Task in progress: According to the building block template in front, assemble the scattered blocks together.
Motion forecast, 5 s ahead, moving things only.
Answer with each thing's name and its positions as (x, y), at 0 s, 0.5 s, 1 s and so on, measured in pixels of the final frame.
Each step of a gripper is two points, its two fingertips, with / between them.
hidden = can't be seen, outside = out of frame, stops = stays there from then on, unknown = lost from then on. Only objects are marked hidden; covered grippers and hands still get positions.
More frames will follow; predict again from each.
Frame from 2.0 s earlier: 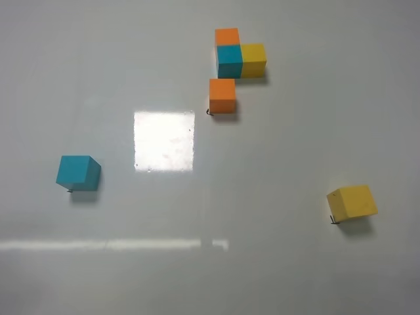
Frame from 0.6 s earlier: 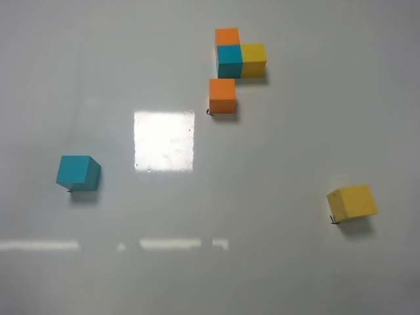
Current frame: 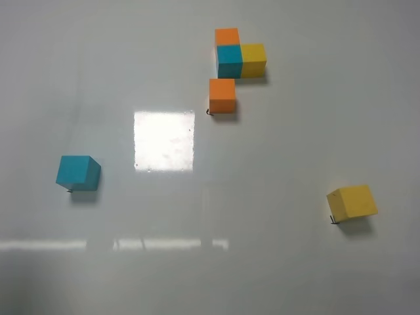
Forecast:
teal cube: (79, 173) (79, 173) (79, 173) (79, 173) (79, 173) (79, 172) (83, 159) (115, 138) (177, 147) (210, 158) (208, 162)
left gripper: outside outside (24, 189)/(34, 135) (56, 189)/(64, 140) (76, 194)/(83, 148) (80, 196)/(87, 157) (87, 177)/(93, 148) (122, 157)/(127, 127) (181, 163)/(183, 133) (211, 173)/(213, 143) (212, 179)/(213, 150)

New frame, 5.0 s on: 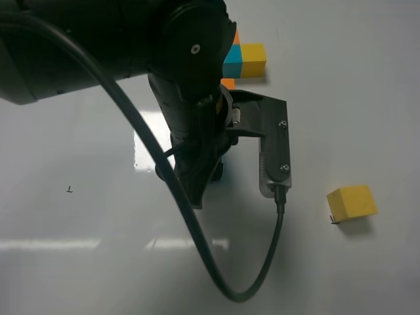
teal cube: (208, 163) (205, 154) stops
left gripper: (213, 179)/(213, 150) (210, 173)/(211, 145) (209, 176)/(210, 139) (213, 155)/(214, 111) (218, 129)/(219, 82) outside outside outside outside outside outside

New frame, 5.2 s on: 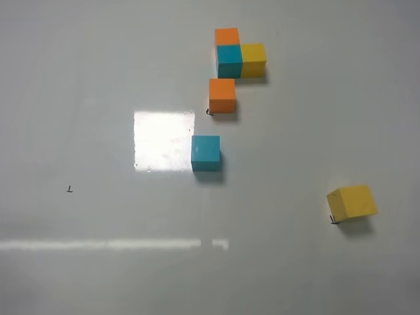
yellow cube: (352, 203) (352, 203) (352, 203) (352, 203) (352, 203) (352, 203) (352, 203) (351, 203) (351, 201) (336, 173) (296, 151)
right gripper: outside outside outside outside outside (367, 230)/(358, 171) (358, 229)/(349, 175) (348, 224)/(340, 181) (347, 219)/(341, 185) (332, 192)/(328, 155) (294, 169)/(291, 133)

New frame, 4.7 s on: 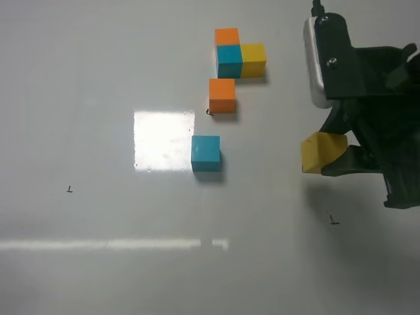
yellow cube: (324, 153) (274, 149) (250, 148) (245, 145) (241, 144) (236, 153) (234, 154) (233, 155) (231, 157) stops
right gripper: (322, 172)/(319, 133) (273, 166)/(269, 132) (248, 165)/(245, 133) (243, 161)/(242, 130) (238, 161)/(239, 130) (233, 170)/(234, 139) (231, 171)/(232, 140) (230, 172)/(230, 142) (228, 173)/(228, 143) (227, 175)/(227, 144) (228, 179)/(227, 141)

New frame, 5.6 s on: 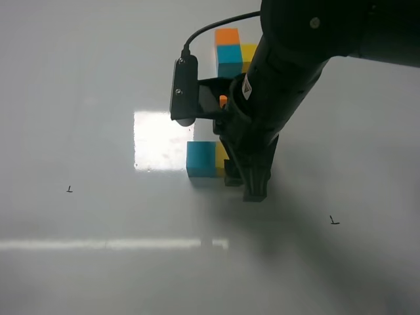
orange cube: (222, 96) (222, 96) (222, 96) (222, 96) (222, 96) (222, 96) (223, 96) (223, 97) (219, 100) (217, 104) (213, 114)
right gripper: (228, 184)/(227, 137) (224, 175)/(223, 128) (200, 118)/(219, 84) (189, 84)/(226, 72) (199, 81)/(239, 79) (204, 85)/(242, 84) (205, 94)/(239, 93) (207, 95)/(237, 94) (204, 98)/(234, 96) (202, 104)/(232, 98) (199, 117)/(227, 102)

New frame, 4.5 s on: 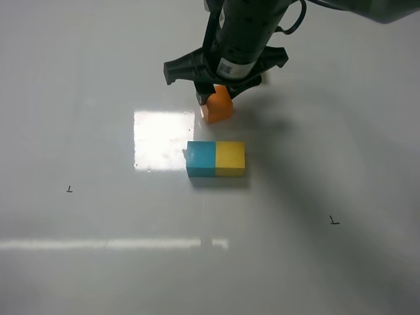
orange cube: (217, 104) (212, 114) (196, 120) (195, 120) (191, 122) (190, 123) (209, 123) (211, 117) (206, 122) (202, 123) (200, 132)
right gripper: (201, 104)/(232, 98) (199, 117)/(226, 103) (185, 128)/(207, 109) (187, 130)/(202, 108) (186, 132)/(197, 109) (186, 133)/(196, 110) (204, 133)/(212, 108) (206, 130)/(213, 105) (201, 136)/(206, 110) (197, 137)/(202, 112) (196, 144)/(200, 118)

